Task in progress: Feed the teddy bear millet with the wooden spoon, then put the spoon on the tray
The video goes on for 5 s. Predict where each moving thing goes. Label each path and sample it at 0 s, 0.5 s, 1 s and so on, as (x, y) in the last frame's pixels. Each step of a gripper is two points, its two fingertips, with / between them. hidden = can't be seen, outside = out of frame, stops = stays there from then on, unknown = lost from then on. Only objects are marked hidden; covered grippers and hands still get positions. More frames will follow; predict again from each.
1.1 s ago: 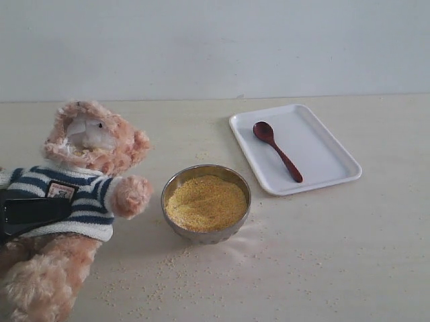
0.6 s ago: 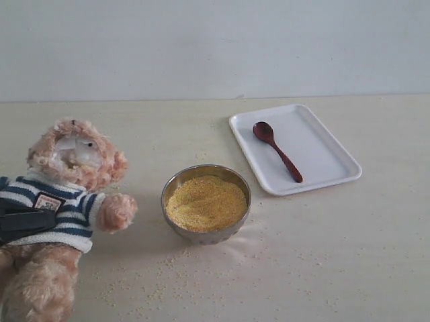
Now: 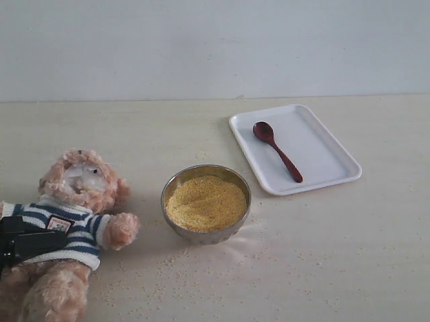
teddy bear in striped shirt: (56, 236) (66, 236) (69, 237) stops
robot's left gripper: (87, 241)/(100, 228) (87, 244)/(108, 224) (61, 228)/(86, 208) outside/(15, 170) outside outside outside outside outside outside outside

